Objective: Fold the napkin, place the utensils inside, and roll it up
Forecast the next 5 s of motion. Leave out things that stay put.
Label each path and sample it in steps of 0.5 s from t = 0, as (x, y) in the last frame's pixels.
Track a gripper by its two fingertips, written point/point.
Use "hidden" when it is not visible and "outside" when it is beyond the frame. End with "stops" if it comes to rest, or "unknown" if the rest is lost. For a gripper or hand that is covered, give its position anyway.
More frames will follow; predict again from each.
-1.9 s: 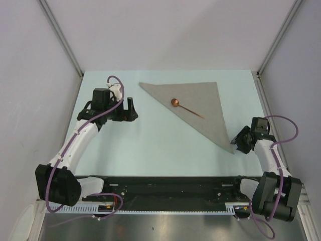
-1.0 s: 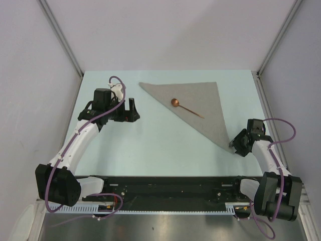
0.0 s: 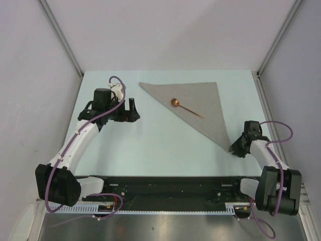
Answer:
gray cloth napkin: (196, 106) (196, 106) (195, 103) (193, 102) (191, 101) stops
robot's right gripper: (230, 150)/(233, 153) (232, 151)/(232, 151) (245, 134)/(245, 134) (221, 119)/(221, 119) (194, 104)/(194, 104) (176, 97)/(176, 97) (170, 98)/(174, 99) (168, 88)/(177, 88) (174, 110)/(184, 107) (177, 120)/(185, 114) (178, 116)/(182, 113)

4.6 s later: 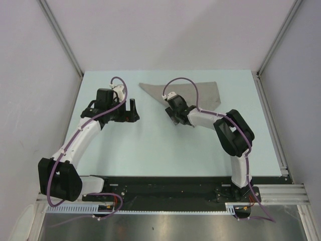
gray cloth napkin: (189, 99) (189, 99) (189, 99) (188, 107) (185, 123) (183, 129) stops
robot's left gripper: (124, 117)/(139, 118) (124, 117)/(139, 118) (124, 117)/(139, 118) (129, 119)/(143, 119) (127, 130)/(140, 124) (123, 130)/(132, 123) (125, 128)/(131, 123) (128, 126)/(128, 126) (128, 126)/(128, 126) (130, 124)/(130, 124) (153, 109)/(153, 109)
robot's right gripper: (177, 119)/(185, 113) (179, 115)/(182, 113) (180, 114)/(180, 114) (178, 122)/(178, 122) (178, 143)/(178, 143) (175, 153)/(181, 149) (173, 151)/(180, 147) (173, 145)/(179, 141) (166, 139)/(172, 135) (163, 132)/(170, 129) (186, 117)/(195, 116)

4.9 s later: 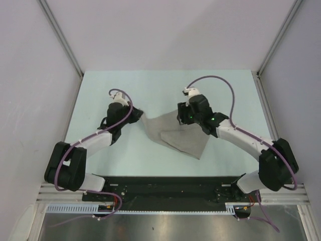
gray cloth napkin: (185, 129) (188, 130) (191, 131) stops
robot's left gripper: (143, 112)/(143, 112) (186, 125)/(186, 125) (195, 143)/(195, 143) (200, 151)/(200, 151) (202, 155)/(203, 157) (198, 143)/(207, 155) (160, 127)/(172, 132) (158, 132)/(169, 135) (160, 136)/(170, 139) (161, 140)/(170, 141) (166, 141)/(170, 142)
robot's right gripper: (178, 118)/(186, 115) (199, 119)/(208, 119) (204, 120)/(213, 120) (205, 120)/(215, 121) (205, 121)/(214, 121) (207, 124)/(216, 125) (200, 149)/(209, 153) (197, 155)/(204, 159) (200, 157)/(203, 158) (200, 156)/(201, 157) (200, 156)/(200, 156)

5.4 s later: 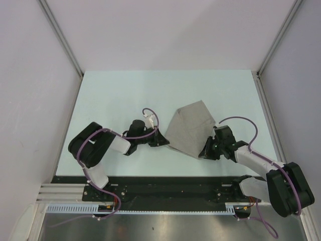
robot's left gripper: (168, 142)/(169, 142) (169, 143)/(169, 143) (167, 143)/(167, 143) (166, 143)/(166, 143) (165, 143)/(165, 143) (165, 143)/(165, 143) (158, 142)/(164, 138) (146, 135)/(156, 132) (148, 136)/(159, 138) (157, 147)/(167, 150) (169, 146)/(177, 147)
robot's right gripper: (199, 155)/(201, 156) (190, 142)/(202, 141) (164, 149)/(174, 141) (164, 149)/(174, 141) (168, 146)/(177, 140) (174, 146)/(180, 143) (177, 147)/(177, 147) (172, 147)/(172, 147) stops

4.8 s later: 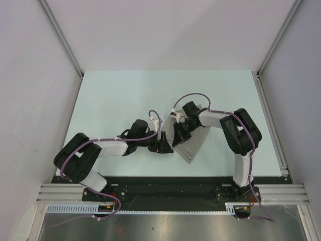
robot's left gripper: (165, 149)/(173, 151) (171, 142)/(179, 143) (171, 138)/(179, 139) (170, 136)/(178, 137) (170, 135)/(178, 137) (170, 135)/(178, 137) (170, 136)/(178, 137) (165, 132)/(174, 133) (155, 127)/(165, 130) (153, 135)/(162, 137) (158, 131)/(164, 132)
robot's right gripper: (174, 146)/(174, 146) (174, 146)/(174, 146) (174, 146)/(174, 146) (177, 143)/(181, 142) (181, 147)/(191, 144) (180, 151)/(190, 143) (184, 151)/(186, 150) (186, 150)/(186, 150) stops

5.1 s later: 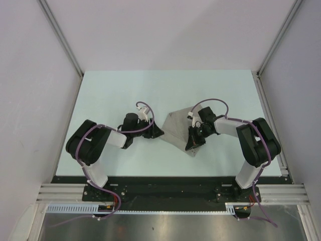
robot's left gripper: (158, 132)/(164, 132) (162, 132)/(163, 132) (163, 132)/(163, 132) (164, 132)/(164, 132) (164, 132)/(164, 132) (164, 132)/(164, 132) (163, 132)/(164, 132) (163, 132)/(163, 132) (163, 132)/(164, 132) (164, 132)/(164, 132) (155, 126)/(164, 126)
robot's right gripper: (187, 150)/(187, 150) (186, 150)/(186, 150) (191, 147)/(194, 146) (186, 142)/(190, 140) (188, 147)/(191, 146) (193, 151)/(195, 150) (185, 148)/(191, 145) (170, 143)/(177, 136) (170, 142)/(177, 136) (173, 138)/(174, 137) (171, 141)/(172, 140)

